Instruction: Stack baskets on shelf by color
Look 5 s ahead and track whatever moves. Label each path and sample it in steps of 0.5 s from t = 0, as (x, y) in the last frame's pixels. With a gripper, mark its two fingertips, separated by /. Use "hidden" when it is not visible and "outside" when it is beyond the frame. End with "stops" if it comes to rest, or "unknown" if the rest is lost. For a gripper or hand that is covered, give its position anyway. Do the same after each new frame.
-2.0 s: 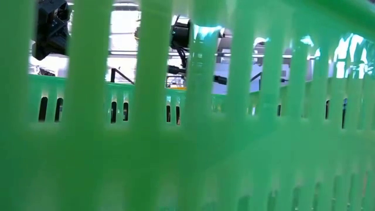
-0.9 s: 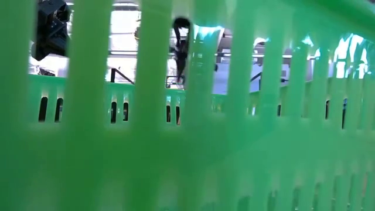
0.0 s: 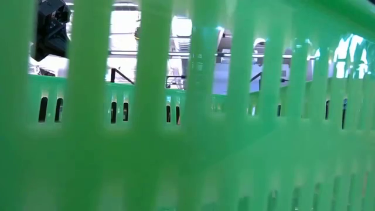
robot's left gripper: (82, 61)/(82, 61) (80, 61)/(80, 61) (81, 61)/(81, 61) (81, 61)/(81, 61) (81, 61)/(81, 61) (80, 61)/(80, 61) (80, 61)/(80, 61) (81, 61)/(81, 61) (80, 62)/(80, 62) (78, 68)/(78, 68) (78, 70)/(78, 70)
robot's right gripper: outside/(225, 4) outside outside outside (347, 49)/(357, 49) (318, 69)/(320, 72) (349, 85)/(344, 88) outside/(372, 123) (359, 105)/(352, 108) (354, 117)/(344, 118) (364, 140)/(352, 139)

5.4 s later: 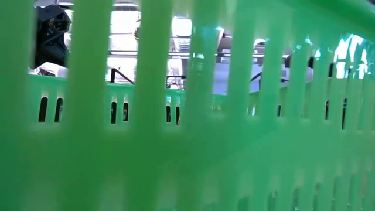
black plastic basket: hidden hidden hidden hidden hidden hidden hidden (313, 97) (218, 70) (234, 101) (231, 110)
robot's right gripper: (351, 109)/(341, 110) (371, 104)/(349, 107) outside/(353, 122) outside/(349, 123) outside/(352, 133) outside/(355, 133) outside/(362, 144) (334, 135)/(333, 135) (234, 78)/(234, 78) (268, 111)/(268, 111) (233, 132)/(233, 132)

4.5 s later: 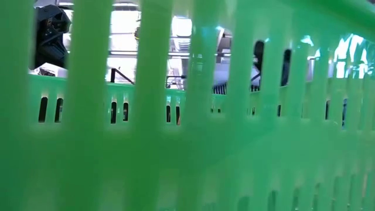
black plastic basket: (234, 101) (231, 110) stops
robot's right gripper: (268, 111)/(268, 111) (233, 132)/(233, 132) (217, 127)/(217, 127) (211, 119)/(213, 120) (221, 123)/(226, 124) (248, 127)/(253, 127) (220, 78)/(224, 81) (370, 8)/outside outside outside outside

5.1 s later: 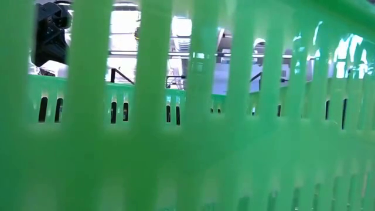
yellow plastic basket: hidden hidden hidden hidden hidden (189, 42) (179, 72) (178, 83) (179, 85) stops
robot's right gripper: outside outside outside (286, 34)/(286, 34) (188, 30)/(188, 30) (186, 37)/(186, 37) (176, 78)/(176, 79) (171, 88)/(171, 88) (180, 92)/(180, 92) stops

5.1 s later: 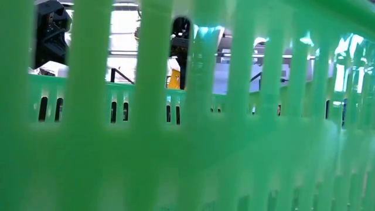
robot's left gripper: (79, 68)/(79, 68) (79, 68)/(79, 68) (79, 68)/(79, 68) (79, 68)/(79, 68) (79, 68)/(79, 68) (79, 68)/(79, 68) (79, 68)/(79, 68) (80, 68)/(80, 68) (64, 87)/(64, 87) (79, 50)/(79, 50) (77, 89)/(77, 89)
robot's right gripper: (181, 92)/(181, 92) (180, 91)/(182, 92) (174, 71)/(175, 72) (179, 69)/(179, 69) (181, 94)/(181, 94) (191, 105)/(191, 105) (196, 100)/(196, 100) (213, 72)/(213, 72) (231, 10)/(232, 10) outside outside

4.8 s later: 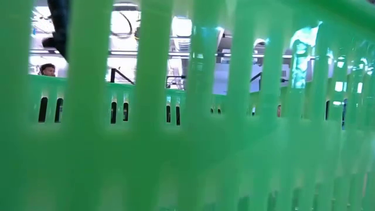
robot's left gripper: (78, 73)/(78, 73) (80, 102)/(80, 102) (76, 104)/(80, 106) (73, 105)/(78, 106) (74, 88)/(79, 89) (75, 93)/(82, 94) (69, 97)/(76, 100) (84, 97)/(93, 98) (80, 98)/(85, 99) (52, 87)/(55, 89) (46, 57)/(46, 57)

